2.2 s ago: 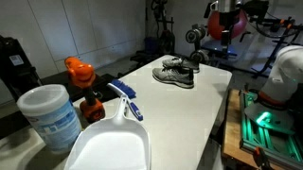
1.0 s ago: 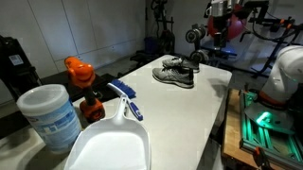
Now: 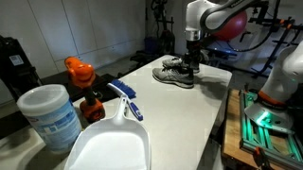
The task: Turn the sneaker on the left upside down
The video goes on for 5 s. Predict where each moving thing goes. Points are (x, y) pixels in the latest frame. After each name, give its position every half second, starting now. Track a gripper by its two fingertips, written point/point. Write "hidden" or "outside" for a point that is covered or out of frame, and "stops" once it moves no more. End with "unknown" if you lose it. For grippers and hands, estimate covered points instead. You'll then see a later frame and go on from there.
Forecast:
grey sneaker with white sole: (173, 77) (174, 77) (174, 76) (181, 73) (187, 69) (187, 67) (187, 68) (186, 71) (184, 72) (183, 73) (181, 74)
gripper: (195, 63)/(189, 68) (190, 68)/(183, 73) (188, 72)/(185, 75) (196, 66)/(194, 67) (200, 61)/(199, 62) (197, 58)/(196, 59) (195, 59)/(194, 61) (191, 60)/(189, 67) (187, 62)/(185, 68) (181, 63)/(177, 76) (176, 68)/(171, 79)

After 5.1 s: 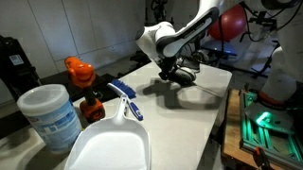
grey sneaker with white sole: (180, 75) (180, 74) (180, 74) (180, 74) (180, 74) (179, 73) (179, 73) (179, 73) (178, 72) (179, 71) (183, 68)
gripper: (176, 68)/(170, 79) (182, 65)/(174, 74) (200, 65)/(195, 74) (199, 65)/(194, 74) (193, 72)/(188, 79) (190, 75)/(184, 79) (188, 76)/(182, 77) (189, 77)/(184, 77) (187, 75)/(184, 75) (193, 71)/(191, 72) (201, 62)/(200, 65)

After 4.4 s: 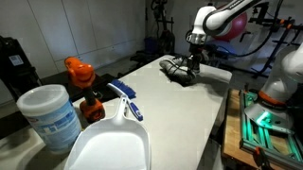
grey sneaker with white sole: (178, 72) (182, 69) (187, 66) (180, 66) (176, 66) (174, 66) (175, 65) stops
gripper: (191, 72)/(189, 73) (200, 64)/(199, 67) (199, 57)/(198, 62) (191, 57)/(191, 61) (187, 58)/(187, 62) (185, 58)/(185, 63) (187, 59)/(186, 63) (189, 59)/(188, 64) (192, 53)/(190, 63) (196, 45)/(193, 54) (203, 34)/(198, 43)

